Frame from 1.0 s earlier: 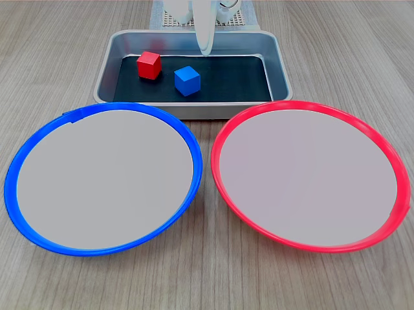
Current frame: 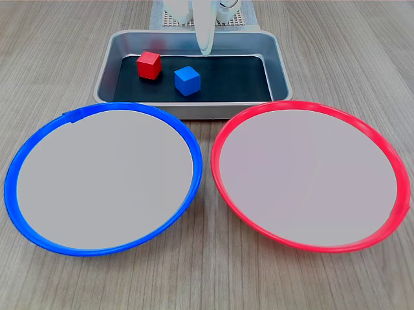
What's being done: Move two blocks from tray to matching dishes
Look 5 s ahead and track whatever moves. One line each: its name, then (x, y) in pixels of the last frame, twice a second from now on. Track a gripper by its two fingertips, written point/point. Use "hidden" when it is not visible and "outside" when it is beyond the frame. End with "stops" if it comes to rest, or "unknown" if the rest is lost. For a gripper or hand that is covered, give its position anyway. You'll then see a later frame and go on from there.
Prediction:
blue cube: (188, 81) (188, 81) (187, 80) (169, 77) (113, 93) (116, 187) (117, 205) stops
red cube: (149, 65) (149, 65) (149, 65) (149, 65) (149, 65) (149, 65) (149, 65) (161, 65) (180, 64) (200, 62) (233, 95)
white robot gripper: (206, 55)/(204, 50) (190, 45)/(181, 38) (198, 71)/(174, 60) (175, 86)/(163, 73) (107, 91)/(114, 73) (109, 104)/(115, 77) (125, 60)/(131, 49) (149, 43)/(153, 39) (174, 54)/(175, 47) (199, 65)/(198, 54) (208, 65)/(206, 54)

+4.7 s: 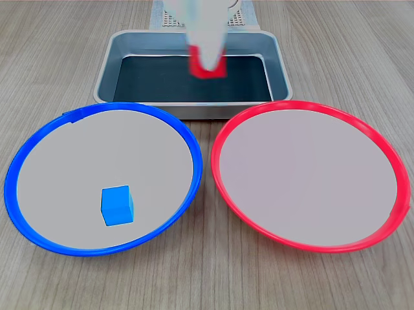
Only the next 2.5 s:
red cube: (208, 62) (249, 117) (291, 173) (316, 206) stops
white robot gripper: (210, 70)/(207, 57) (207, 62)/(205, 52) (204, 54)/(202, 46) (201, 52)/(200, 46) (200, 56)/(199, 51) (200, 56)/(199, 50)

